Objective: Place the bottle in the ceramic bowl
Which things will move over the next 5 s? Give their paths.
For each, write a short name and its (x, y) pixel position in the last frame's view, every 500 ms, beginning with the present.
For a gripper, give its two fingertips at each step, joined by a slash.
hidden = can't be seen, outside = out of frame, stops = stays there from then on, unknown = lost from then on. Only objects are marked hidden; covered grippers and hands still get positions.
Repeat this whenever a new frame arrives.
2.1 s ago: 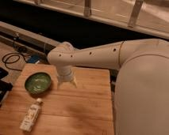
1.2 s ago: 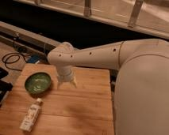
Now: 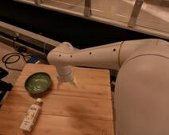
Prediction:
robot's right gripper: (60, 89)/(76, 87) (58, 87)/(74, 86) (45, 98)/(62, 95) (45, 98)/(62, 95) (35, 104)/(53, 99) (13, 120)/(34, 111) (7, 122)/(29, 113) (10, 123)/(30, 113) (18, 117)/(36, 109) (23, 116)/(40, 109) (26, 116)/(43, 110)

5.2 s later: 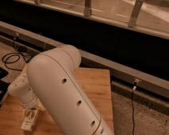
white labeled plastic bottle: (31, 116) (29, 112) (26, 109) (22, 103) (12, 92) (18, 91) (31, 87) (38, 79) (36, 76) stops
robot's right gripper: (28, 117)/(44, 111) (30, 115)/(39, 111) (31, 111)/(32, 110) (24, 101)/(25, 100) (11, 90)/(12, 89) (12, 89)/(13, 88) (28, 84)/(30, 83) (37, 76)/(38, 75) (35, 73)/(36, 73) stops

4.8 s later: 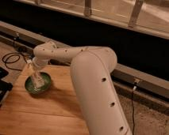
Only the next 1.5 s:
robot's right gripper: (34, 73)/(35, 73) (35, 74)/(36, 74) (33, 76)/(39, 73) (29, 78)/(43, 71)

